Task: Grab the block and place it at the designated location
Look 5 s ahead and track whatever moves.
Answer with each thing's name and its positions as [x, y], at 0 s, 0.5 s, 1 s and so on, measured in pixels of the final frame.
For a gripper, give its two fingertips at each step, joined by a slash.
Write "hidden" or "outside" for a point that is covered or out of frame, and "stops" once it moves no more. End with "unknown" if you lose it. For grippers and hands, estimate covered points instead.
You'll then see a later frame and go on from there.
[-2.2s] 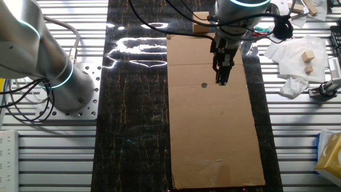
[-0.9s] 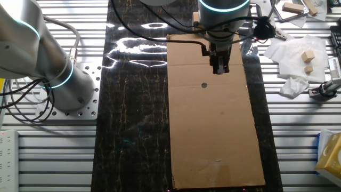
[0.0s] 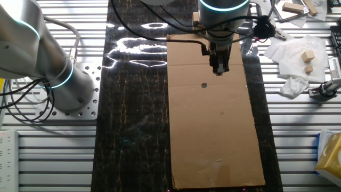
small wooden block: [219, 73] [220, 75] [221, 72] [222, 70] [222, 67] [222, 65] [223, 63] [223, 61] [223, 57] [223, 54] [223, 53]
gripper: [216, 67]/[217, 72] [217, 63]/[219, 74] [220, 61]/[221, 71] [220, 58]/[221, 69] [220, 56]/[220, 66] [220, 55]/[220, 65] [221, 54]/[221, 64] [221, 50]/[222, 61] [221, 46]/[221, 56] stops

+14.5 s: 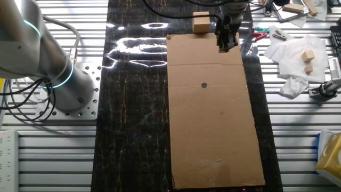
small wooden block: [222, 50] [222, 50] [223, 50] [224, 51] [224, 51] [221, 47] [220, 43] [220, 42] [219, 40] [218, 39] [217, 36]
gripper: [219, 48]/[221, 52] [220, 48]/[221, 52] [220, 48]/[221, 52] [219, 42]/[222, 52] [217, 34]/[222, 53] [215, 31]/[220, 50] [215, 27]/[219, 45] [215, 26]/[219, 44] [214, 25]/[218, 43] [213, 24]/[217, 41] [213, 21]/[216, 39]

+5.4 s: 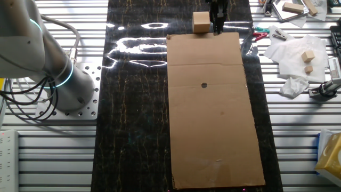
small wooden block: [216, 33] [216, 29] [215, 25] [215, 22] [214, 20] [214, 18] [214, 18] [213, 18] [212, 18] [210, 19] [208, 20]
gripper: [213, 17]/[215, 34] [213, 13]/[214, 30] [214, 11]/[214, 27] [214, 9]/[214, 25] [213, 6]/[213, 23] [213, 9]/[213, 21] [213, 8]/[212, 20] [213, 6]/[212, 20] [211, 5]/[210, 21] [209, 6]/[208, 22] [209, 7]/[207, 23]

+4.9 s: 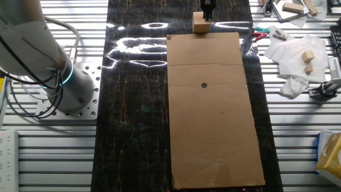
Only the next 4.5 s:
small wooden block: [208, 20] [208, 20] [208, 20] [208, 20] [208, 20] [209, 20] [209, 20] [212, 19] [215, 18] [217, 16]
gripper: [208, 7]/[207, 23] [208, 8]/[207, 24] [208, 8]/[207, 25] [209, 9]/[207, 25] [208, 8]/[207, 24] [209, 7]/[208, 23] [209, 7]/[208, 23] [213, 6]/[212, 22] [216, 4]/[214, 21] [218, 3]/[217, 19]

